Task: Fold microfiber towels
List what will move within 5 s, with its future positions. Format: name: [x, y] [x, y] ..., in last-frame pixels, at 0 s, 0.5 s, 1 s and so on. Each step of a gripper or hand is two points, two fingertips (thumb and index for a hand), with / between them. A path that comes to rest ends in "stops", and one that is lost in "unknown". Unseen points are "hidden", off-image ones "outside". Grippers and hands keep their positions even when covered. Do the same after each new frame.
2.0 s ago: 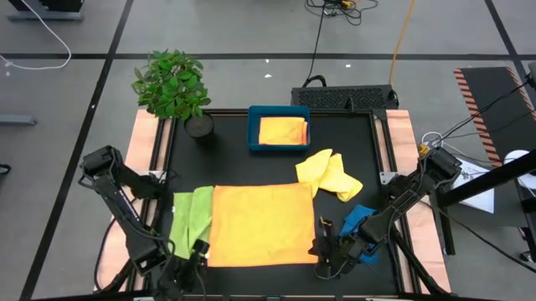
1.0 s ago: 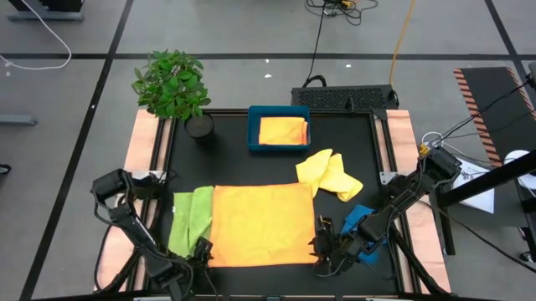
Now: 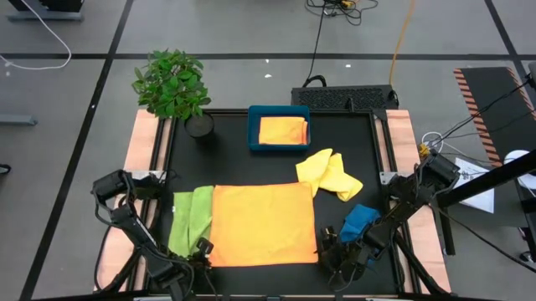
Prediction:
right gripper: [314, 253]/[318, 263] [313, 253]/[317, 263] [311, 258]/[317, 265] [311, 256]/[317, 265] [311, 255]/[316, 264] [313, 258]/[316, 264] [313, 261]/[315, 263] stops

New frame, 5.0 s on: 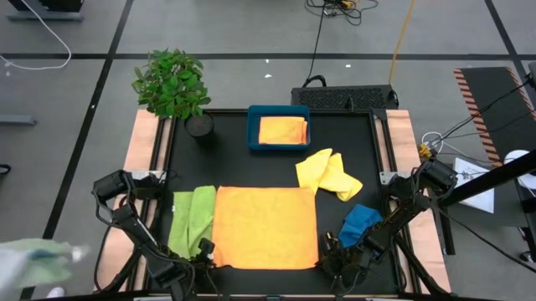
orange microfiber towel: [265, 228] [266, 238] [267, 246] [266, 239] [266, 237] [267, 235] [269, 233] [269, 229] [268, 224] stops
left gripper: [216, 264]/[215, 266] [214, 270]/[213, 272] [215, 278]/[214, 280] [212, 261]/[212, 263] [217, 254]/[216, 256] [221, 248]/[220, 249] [218, 243]/[217, 245] [217, 227]/[216, 230] [220, 203]/[220, 206] [223, 195]/[223, 198] [228, 202]/[227, 206]
right gripper: [315, 263]/[317, 266] [312, 277]/[314, 279] [307, 280]/[308, 282] [307, 258]/[307, 260] [308, 251]/[309, 253] [313, 243]/[313, 246] [314, 244]/[315, 246] [314, 235]/[315, 238] [315, 217]/[316, 219] [318, 207]/[318, 210] [316, 208]/[316, 212]
human hand: outside outside outside outside outside outside outside outside [69, 176]/[75, 181] [93, 104]/[97, 110] outside

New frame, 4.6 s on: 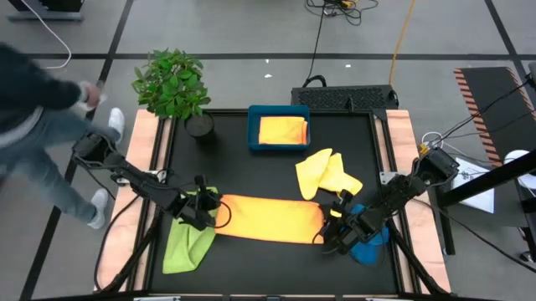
left gripper: [224, 195]/[224, 197] [229, 203]/[228, 208] [234, 212]/[233, 218] [239, 220]/[238, 228] [235, 228]/[233, 238] [232, 225]/[231, 236] [234, 226]/[231, 236] [231, 227]/[228, 237] [227, 226]/[225, 236] [231, 225]/[229, 232] [231, 229]/[230, 232]
right gripper: [319, 206]/[319, 208] [316, 208]/[316, 212] [312, 211]/[312, 217] [309, 214]/[309, 221] [303, 234]/[303, 240] [303, 233]/[302, 240] [307, 224]/[306, 233] [310, 219]/[308, 229] [309, 219]/[308, 229] [309, 218]/[308, 227] [302, 225]/[301, 231]

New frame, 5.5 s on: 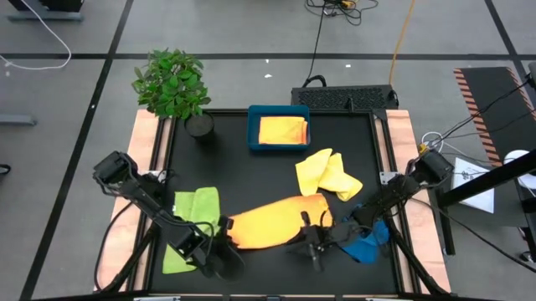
left gripper: [238, 244]/[236, 247] [239, 246]/[237, 248] [240, 247]/[238, 249] [241, 248]/[240, 251] [241, 248]/[240, 251] [240, 244]/[238, 251] [237, 237]/[236, 253] [238, 237]/[238, 255] [237, 237]/[237, 253] [238, 237]/[237, 242] [223, 245]/[222, 248]
right gripper: [286, 242]/[286, 250] [271, 243]/[272, 251] [257, 244]/[259, 253] [242, 244]/[245, 254] [241, 248]/[244, 254] [243, 247]/[245, 251] [246, 244]/[247, 247] [246, 241]/[247, 244] [246, 237]/[247, 241] [246, 237]/[247, 241] [250, 245]/[252, 248]

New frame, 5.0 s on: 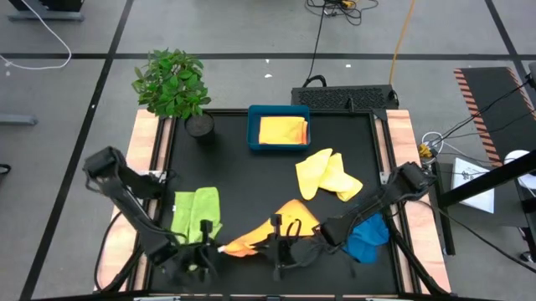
orange microfiber towel: [276, 232] [249, 255] [244, 266] [243, 259] [242, 248] [251, 217] [254, 191] [253, 200] [255, 203] [255, 222] [253, 252]
left gripper: [223, 245]/[222, 248] [213, 259]/[212, 261] [210, 260]/[209, 263] [209, 252]/[209, 254] [210, 240]/[209, 242] [216, 196]/[215, 198] [217, 173]/[216, 176] [216, 189]/[215, 191] [222, 212]/[221, 214] [226, 239]/[225, 242] [232, 261]/[230, 268]
right gripper: [250, 245]/[252, 248] [263, 257]/[264, 260] [267, 260]/[268, 263] [268, 252]/[268, 255] [266, 239]/[267, 242] [258, 197]/[258, 200] [262, 176]/[262, 178] [267, 188]/[268, 191] [273, 206]/[274, 209] [276, 230]/[278, 233] [273, 254]/[275, 258]

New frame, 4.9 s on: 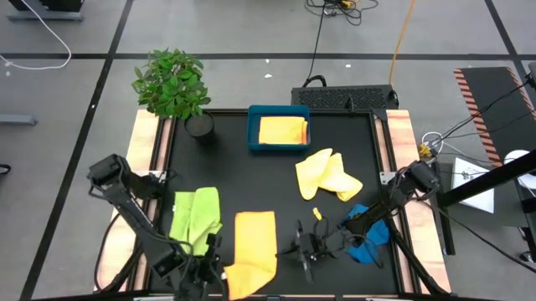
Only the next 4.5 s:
orange microfiber towel: [253, 254] [255, 246] [256, 240] [256, 240] [255, 236] [253, 232] [253, 232] [253, 232] [253, 231] [254, 227]
left gripper: [228, 266]/[227, 270] [245, 240]/[243, 253] [256, 213]/[252, 226] [262, 210]/[257, 227] [259, 210]/[254, 226] [255, 209]/[250, 225] [255, 209]/[251, 225] [255, 210]/[251, 226] [255, 211]/[251, 225] [254, 214]/[251, 223]
right gripper: [275, 254]/[276, 257] [269, 253]/[270, 261] [265, 245]/[267, 256] [252, 250]/[254, 261] [252, 243]/[254, 251] [256, 236]/[257, 243] [250, 240]/[250, 251] stops

